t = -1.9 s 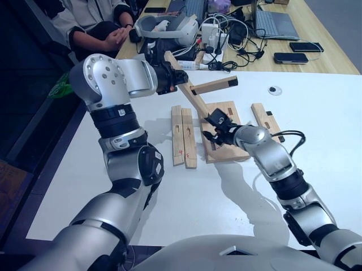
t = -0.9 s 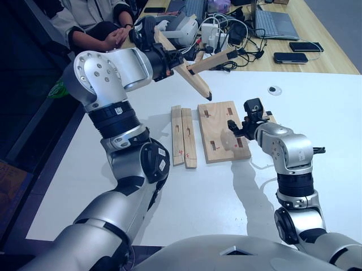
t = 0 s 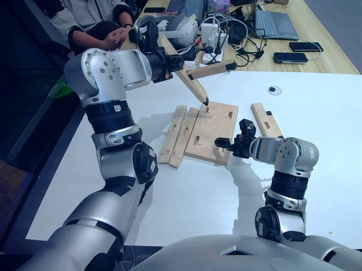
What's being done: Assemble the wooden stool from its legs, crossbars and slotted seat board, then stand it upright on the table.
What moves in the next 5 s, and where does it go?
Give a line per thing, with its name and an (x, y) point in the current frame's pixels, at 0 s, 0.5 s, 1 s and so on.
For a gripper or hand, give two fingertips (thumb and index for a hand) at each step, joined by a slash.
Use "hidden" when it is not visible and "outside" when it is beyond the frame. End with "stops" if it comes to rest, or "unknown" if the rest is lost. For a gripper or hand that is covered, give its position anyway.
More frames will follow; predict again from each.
wooden leg with crossbar joint: (184, 71) (188, 76) (187, 77) (188, 80) (189, 81) (201, 80) (209, 77) (204, 79) (206, 81) (208, 81) (207, 77)
black-tipped wooden crossbar: (212, 70) (215, 77) (212, 84) (212, 88) (212, 92) (222, 94) (227, 96) (225, 94) (226, 94) (228, 92) (227, 88)
slotted wooden seat board: (213, 133) (205, 131) (205, 131) (203, 132) (199, 137) (203, 134) (203, 130) (204, 133) stops
wooden leg marked 4: (173, 134) (167, 130) (166, 130) (164, 130) (163, 129) (162, 126) (161, 121) stops
wooden leg marked 3: (184, 137) (175, 133) (175, 133) (175, 133) (173, 132) (172, 130) (171, 125) stops
left gripper: (183, 62)/(178, 57) (188, 67)/(183, 63) (188, 70)/(184, 66) (190, 72)/(186, 66) (191, 73)/(188, 68) (205, 73)/(203, 67) (215, 70)/(213, 64) (209, 71)/(207, 65) (211, 75)/(209, 68) (214, 76)/(211, 70) (213, 71)/(210, 64)
right gripper: (215, 143)/(217, 140) (208, 151)/(223, 139) (205, 150)/(219, 139) (205, 150)/(219, 139) (205, 150)/(219, 139) (203, 149)/(217, 137) (202, 144)/(216, 133) (197, 137)/(210, 125) (193, 147)/(203, 134) stops

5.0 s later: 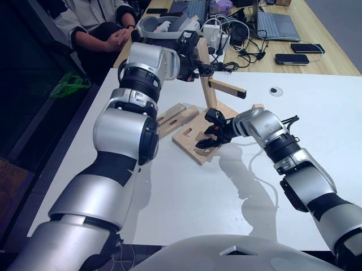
wooden leg with crossbar joint: (207, 77) (207, 80) (208, 83) (209, 84) (210, 85) (211, 84) (212, 82) (214, 80) (214, 82) stops
black-tipped wooden crossbar: (227, 88) (232, 89) (233, 88) (235, 88) (237, 89) (238, 88) (238, 86) (239, 83) (239, 85) (240, 85) (242, 87)
slotted wooden seat board: (206, 132) (218, 137) (223, 139) (225, 140) (227, 142) (227, 142) (226, 141) (226, 140) (226, 141) stops
left gripper: (213, 71)/(210, 64) (213, 67)/(209, 62) (218, 66)/(213, 60) (220, 65)/(215, 58) (222, 51)/(216, 45) (223, 31)/(218, 26) outside outside (228, 53)/(224, 47) (229, 45)/(225, 40) (236, 30)/(232, 25)
right gripper: (195, 146)/(204, 133) (210, 154)/(215, 138) (221, 159)/(222, 141) (225, 162)/(224, 142) (229, 164)/(227, 144) (227, 165)/(225, 145) (220, 166)/(219, 145) (213, 166)/(214, 146) (213, 166)/(214, 146) (213, 165)/(214, 145) (216, 167)/(217, 147)

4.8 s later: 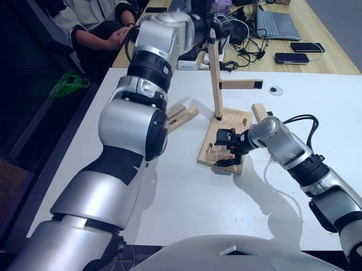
wooden leg with crossbar joint: (215, 80) (218, 85) (221, 90) (223, 94) (223, 94) (223, 95) (223, 95) (223, 95) (223, 95) (223, 95) (215, 92)
black-tipped wooden crossbar: (240, 85) (244, 89) (247, 94) (250, 98) (250, 98) (250, 99) (251, 99) (251, 99) (251, 99) (251, 99) (242, 100)
slotted wooden seat board: (226, 141) (231, 144) (235, 148) (239, 151) (239, 151) (239, 151) (239, 151) (239, 151) (239, 151) (239, 151) (225, 152)
wooden leg marked 4: (161, 121) (161, 121) (161, 121) (161, 121) (161, 121) (161, 121) (161, 122) (162, 125) (163, 129) (167, 135) (168, 135)
wooden leg marked 3: (173, 125) (173, 125) (173, 125) (173, 125) (173, 125) (173, 125) (173, 126) (174, 128) (175, 130) (180, 135) (180, 135)
left gripper: (232, 28)/(227, 23) (240, 32)/(236, 27) (248, 36)/(245, 32) (255, 33)/(252, 30) (251, 22)/(247, 20) outside outside outside outside (176, 138)/(175, 135) (189, 118)/(186, 115)
right gripper: (213, 165)/(214, 145) (219, 170)/(219, 150) (225, 175)/(224, 154) (230, 179)/(228, 158) (229, 176)/(228, 155) (228, 169)/(229, 149) (230, 163)/(234, 143) (238, 159)/(246, 143) (246, 156)/(258, 143) (246, 151)/(262, 144) (233, 156)/(237, 154)

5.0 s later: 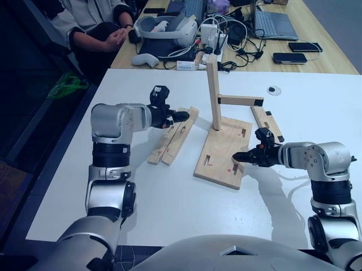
wooden leg with crossbar joint: (214, 92) (198, 91) (191, 90) stops
black-tipped wooden crossbar: (241, 100) (224, 96) (218, 94) stops
slotted wooden seat board: (225, 152) (215, 148) (211, 146) stops
wooden leg marked 2: (269, 132) (269, 132) (268, 131) (268, 131) (266, 130) (261, 126) (260, 71) (261, 16) (241, 16) (222, 18) (211, 19)
left gripper: (189, 116)/(187, 114) (156, 65)/(152, 62) (147, 39)/(143, 37) (156, 36)/(151, 35) (162, 40)/(158, 38) (161, 40)/(157, 38) outside outside outside outside outside
right gripper: (232, 156)/(235, 155) (237, 144)/(249, 137) (250, 142)/(267, 134) (256, 148)/(273, 141) (260, 151)/(271, 147) (264, 146)/(275, 142) (266, 100)/(278, 97) (258, 48)/(276, 41) (239, 54)/(257, 45) (220, 60)/(239, 48) (210, 62)/(229, 50)

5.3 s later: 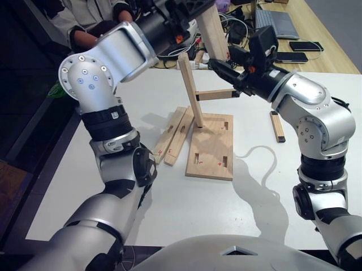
wooden leg marked 2: (209, 18) (209, 21) (205, 20) (203, 20) (202, 20) (216, 39) (232, 56) (230, 55) (234, 59) (239, 65) (241, 68)
left gripper: (222, 0)/(198, 0) (225, 4)/(204, 1) (223, 11)/(206, 4) (219, 15)/(206, 8) (219, 16)/(207, 10) (227, 70)/(216, 62) (236, 102)/(225, 90) (231, 104)/(222, 91) (232, 108)/(223, 96) (235, 114)/(225, 101) (236, 118)/(225, 103)
right gripper: (209, 61)/(227, 48) (207, 62)/(227, 50) (203, 55)/(223, 43) (201, 54)/(221, 42) (203, 88)/(221, 63) (225, 56)/(232, 41) (247, 49)/(251, 35) (256, 40)/(255, 23) (244, 41)/(242, 23) (225, 49)/(218, 39) (225, 50)/(221, 44)

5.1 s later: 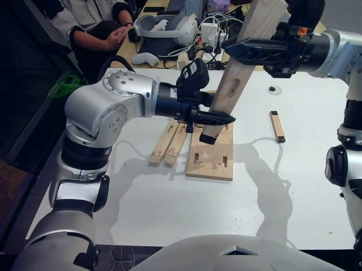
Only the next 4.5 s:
wooden leg marked 2: (242, 69) (261, 64) (283, 32) (290, 59) (280, 84) (272, 94) (276, 94) (274, 96) (262, 103) (262, 108)
left gripper: (236, 119)/(225, 104) (231, 117)/(221, 88) (191, 29)/(165, 20) (164, 0)/(134, 0) (166, 8)/(135, 6) (174, 20)/(142, 16) (176, 22)/(144, 18) (178, 24)/(147, 20) (180, 27)/(149, 22) (181, 26)/(151, 22)
right gripper: (225, 50)/(221, 45) (249, 39)/(251, 34) (288, 4)/(296, 2) (294, 42)/(304, 39) (279, 73)/(289, 70) (269, 86)/(279, 82) (274, 85)/(284, 80) (274, 86)/(284, 81) (265, 89)/(277, 86) (268, 92)/(279, 89)
hand on the left: (123, 28)/(127, 31) (123, 28)/(127, 31) outside outside outside (120, 30)/(126, 34) (118, 30)/(125, 34) (117, 33)/(124, 37) (120, 40)/(125, 45) (125, 47)/(129, 52)
hand on the right: (121, 28)/(117, 40) (121, 28)/(117, 40) outside outside outside outside outside outside (105, 20)/(109, 25) outside

